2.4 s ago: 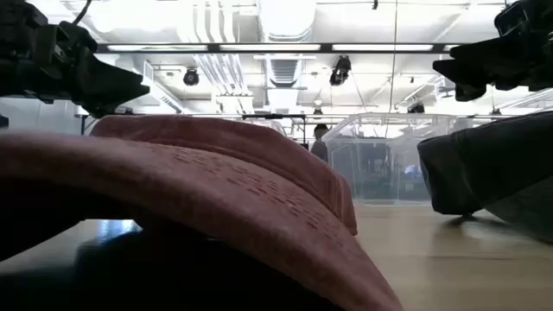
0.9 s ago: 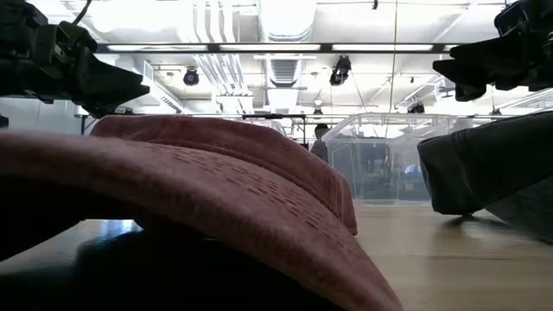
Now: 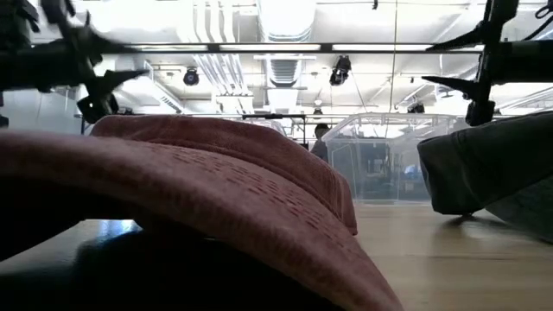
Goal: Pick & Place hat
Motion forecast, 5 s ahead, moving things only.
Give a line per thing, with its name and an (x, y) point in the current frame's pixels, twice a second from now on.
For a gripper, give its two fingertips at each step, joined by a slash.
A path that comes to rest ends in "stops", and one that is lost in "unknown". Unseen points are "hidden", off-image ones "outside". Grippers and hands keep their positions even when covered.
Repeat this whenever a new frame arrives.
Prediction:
red baseball cap: (164, 212) (164, 212) (164, 212) (164, 212) (164, 212) (161, 208) (139, 202) (134, 200) (124, 191) (124, 178) (163, 122)
robot's left gripper: (148, 73)/(143, 55) (149, 79)/(148, 63) (149, 70)/(146, 51) (115, 30)/(106, 6) (140, 12)/outside (148, 151)/(134, 140) (46, 193)/(21, 175) (67, 179)/(49, 158) (84, 175)/(69, 154) (126, 172)/(113, 143) (182, 66)/(177, 34)
robot's right gripper: (424, 53)/(421, 77) (395, 45)/(394, 68) (348, 16)/(357, 48) outside/(462, 16) outside (239, 133)/(324, 228) (271, 147)/(309, 170) (328, 150)/(377, 193) (293, 181)/(337, 225) (208, 105)/(244, 154) (229, 57)/(238, 72)

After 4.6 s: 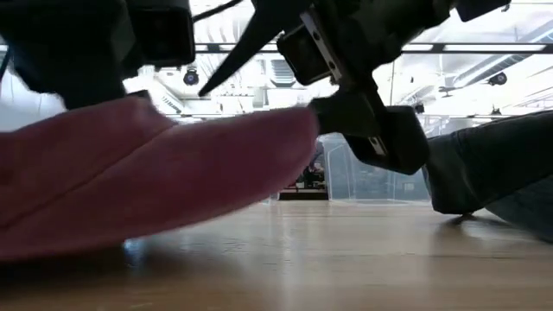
red baseball cap: (125, 175) (173, 109) (233, 45) (246, 117) (233, 170) (233, 170) (233, 170) (233, 170) hidden hidden hidden
dark grey baseball cap: (505, 171) (505, 171) (505, 171) (505, 171) (505, 171) (505, 171) (505, 171) (405, 176) (355, 174) (340, 164) (320, 144)
dark grey baseball cap: hidden hidden hidden hidden hidden hidden hidden (493, 207) (474, 207) (468, 207) (467, 207)
robot's left gripper: (148, 161)/(138, 133) (185, 27)/outside outside outside outside outside outside (198, 40)/(190, 19) (257, 46)/(255, 34) (185, 205)/(172, 206) (190, 222)/(181, 217)
robot's right gripper: (202, 96)/(239, 147) (242, 41)/(243, 43) outside (251, 78)/(255, 83) (295, 32)/(314, 49) (537, 10)/outside outside (304, 51)/(328, 98) (475, 7)/(526, 50) outside (435, 47)/(502, 109)

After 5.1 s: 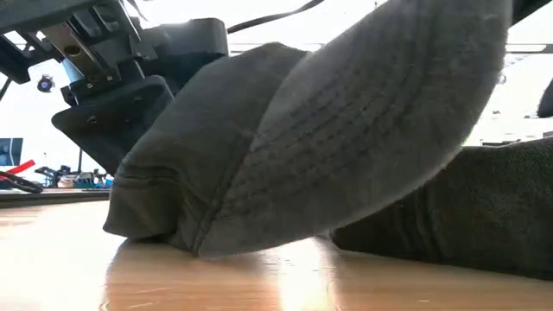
dark grey baseball cap: (315, 140) (340, 167) (346, 176) (346, 173) (322, 123) (300, 52) (353, 59) (389, 113) (393, 146) (394, 154) (394, 155)
dark grey baseball cap: (467, 207) (467, 207) (467, 207) (467, 207) (462, 201) (458, 194) stops
robot's left gripper: (190, 223)/(180, 218) (187, 225)/(179, 220) (188, 225)/(179, 220) (205, 212)/(198, 203) (258, 120)/(258, 96) outside outside (200, 17)/(201, 1) (211, 20)/(209, 0) (224, 11)/outside (225, 61)/(226, 43)
robot's right gripper: (465, 51)/(535, 111) outside (527, 45)/outside (443, 60)/(502, 123) (386, 6)/(406, 38) outside (404, 20)/(404, 20) (382, 79)/(382, 79) (386, 93)/(398, 97) (430, 39)/(445, 45) (393, 123)/(419, 131)

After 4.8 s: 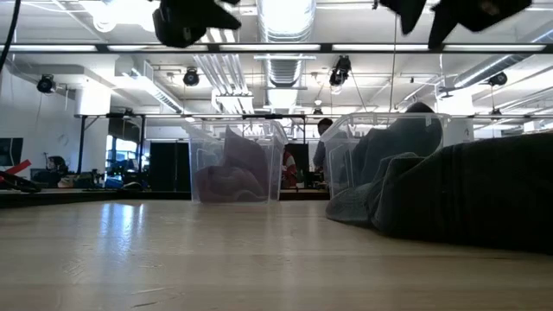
dark grey baseball cap: (458, 194) (451, 194) (410, 199) (402, 200) (405, 209) (397, 145) (387, 63) (377, 35) (370, 90) (366, 135) (370, 138)
robot's left gripper: (237, 17)/outside (159, 129)/(161, 113) (130, 102)/(133, 78) (212, 153)/(221, 134) (231, 194)/(238, 173) (283, 91)/(284, 69) (282, 24)/(282, 23) outside (330, 46)/(330, 46) (361, 96)/(363, 95) (365, 76)/(377, 64)
robot's right gripper: (409, 36)/(430, 48) (361, 193)/(387, 200) (315, 101)/(326, 126) (410, 149)/(418, 163) (440, 261)/(445, 263) (381, 241)/(388, 244) outside outside outside outside outside

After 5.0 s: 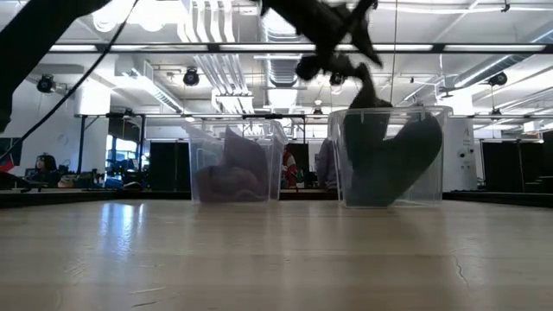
robot's left gripper: (365, 76)/(377, 64) outside outside outside (142, 14)/outside (147, 51)/(134, 33) (145, 53)/(132, 34) (141, 49)/(130, 33) (140, 81)/(130, 70) stops
robot's right gripper: outside outside outside/(384, 3) (367, 68)/(368, 71) (395, 64)/(397, 66) (404, 46)/(405, 48) (401, 51)/(402, 52) (397, 58)/(398, 59) (393, 67)/(394, 68) (389, 79)/(389, 79) (386, 74)/(387, 74)

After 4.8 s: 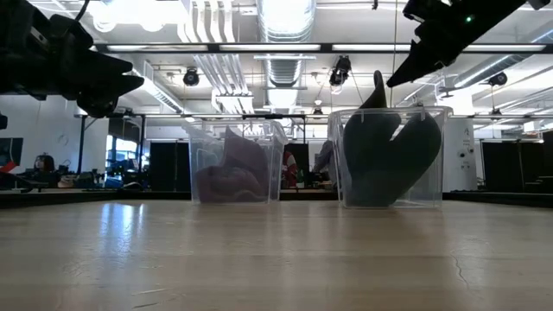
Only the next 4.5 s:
robot's right gripper: (387, 86)/(387, 86) (395, 32)/(397, 36) (427, 11)/(426, 15) (427, 46)/(426, 49) (434, 74)/(433, 76) (454, 70)/(450, 73) stops

